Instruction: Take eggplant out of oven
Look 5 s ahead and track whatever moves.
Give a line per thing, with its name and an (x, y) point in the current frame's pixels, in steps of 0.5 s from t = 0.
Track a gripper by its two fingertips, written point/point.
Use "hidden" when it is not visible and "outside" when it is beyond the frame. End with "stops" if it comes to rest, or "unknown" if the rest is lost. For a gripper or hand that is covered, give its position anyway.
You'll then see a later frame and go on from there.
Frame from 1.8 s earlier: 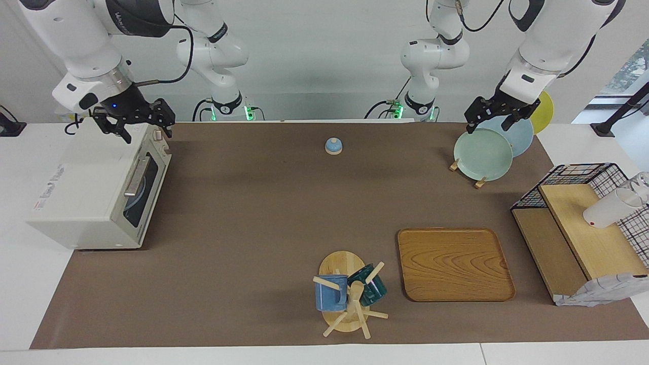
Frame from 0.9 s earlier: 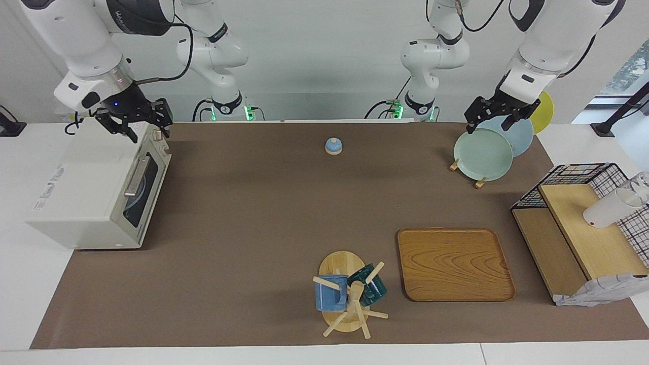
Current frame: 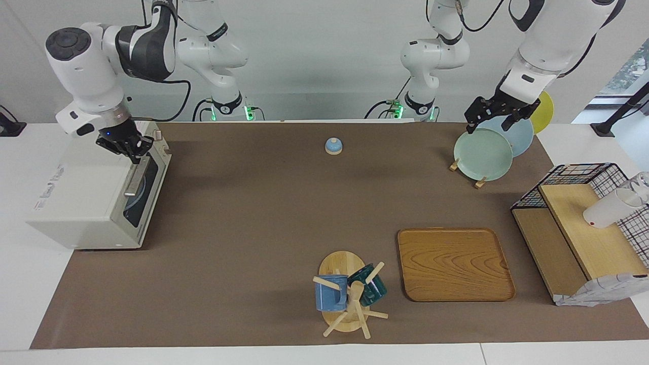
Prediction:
oven door: (145, 191) (145, 191) (145, 191) (148, 191) (166, 196) (174, 203) stops
light blue plate: (131, 191) (131, 191) (131, 191) (131, 191) (134, 191) (139, 192) (140, 192) (142, 193) stops
dark purple eggplant: hidden hidden hidden hidden (129, 189) (137, 190) (140, 190) (143, 191) (147, 192) stops
robot's right gripper: (136, 162)/(137, 162) (137, 166)/(138, 166) (139, 167)/(139, 167) (148, 169)/(148, 169) (187, 186)/(188, 186) (202, 200)/(202, 200) (206, 205)/(207, 205) (207, 204)/(207, 204) (209, 203)/(210, 203) (181, 190)/(198, 190) (167, 193)/(183, 193)

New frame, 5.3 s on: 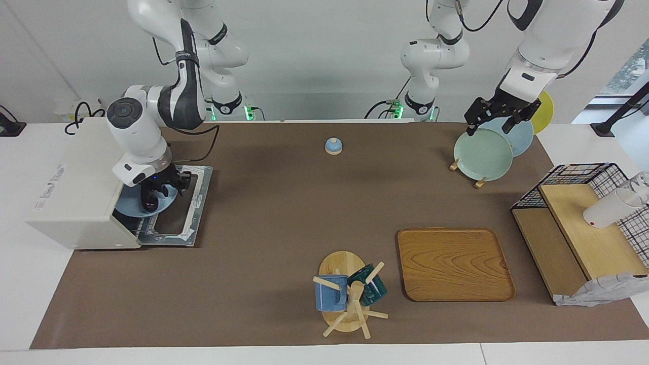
light blue plate: (146, 194) (145, 194) (192, 189) (236, 179) (295, 180) (330, 191) (336, 195) stops
dark purple eggplant: (149, 192) (150, 192) (191, 191) (229, 182) (289, 184) (324, 192) (329, 196) stops
robot's left gripper: (472, 133)/(505, 130) (472, 133)/(505, 130) (472, 133)/(505, 130) (473, 133)/(506, 130) (483, 136)/(515, 132) (485, 137)/(517, 133) (488, 139)/(520, 134) (464, 148)/(497, 146) (387, 165)/(418, 165) (329, 182)/(357, 183) (312, 192)/(338, 193)
robot's right gripper: (167, 196)/(181, 195) (177, 195)/(179, 195) (218, 184)/(219, 184) (284, 169)/(284, 169) (339, 178)/(340, 178) (359, 192)/(360, 192) (346, 190)/(359, 190) (273, 190)/(274, 190) (218, 204)/(218, 204) (209, 205)/(209, 205) (207, 206)/(207, 206)

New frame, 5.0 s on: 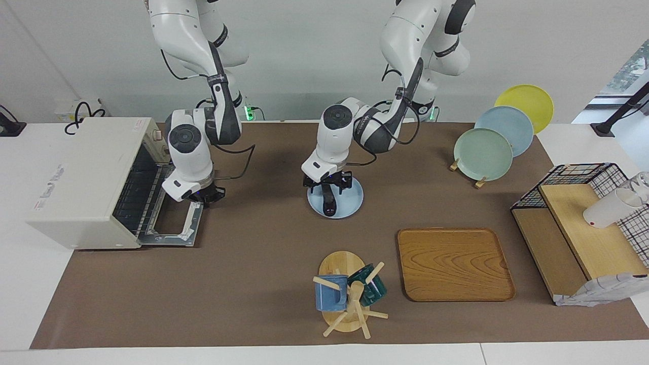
oven door: (176, 205) (175, 204) (154, 193) (146, 191) stops
dark purple eggplant: (329, 196) (329, 196) (331, 196) (356, 202) (420, 229) (451, 257) (453, 266) (450, 265) stops
robot's left gripper: (312, 192)/(338, 193) (315, 196)/(339, 197) (322, 198)/(331, 199) (348, 200)/(358, 200) (422, 229)/(433, 228) (448, 262)/(459, 261) (446, 264)/(457, 263) (445, 256)/(475, 254) (473, 202)/(506, 198) (481, 144)/(515, 138) (463, 137)/(494, 133)
robot's right gripper: (207, 206)/(207, 206) (203, 201)/(203, 201) (151, 178)/(152, 178) (148, 161)/(148, 161) (150, 146)/(154, 145) (138, 149)/(170, 146) (147, 151)/(184, 147) (144, 145)/(180, 143) (139, 140)/(176, 137) stops

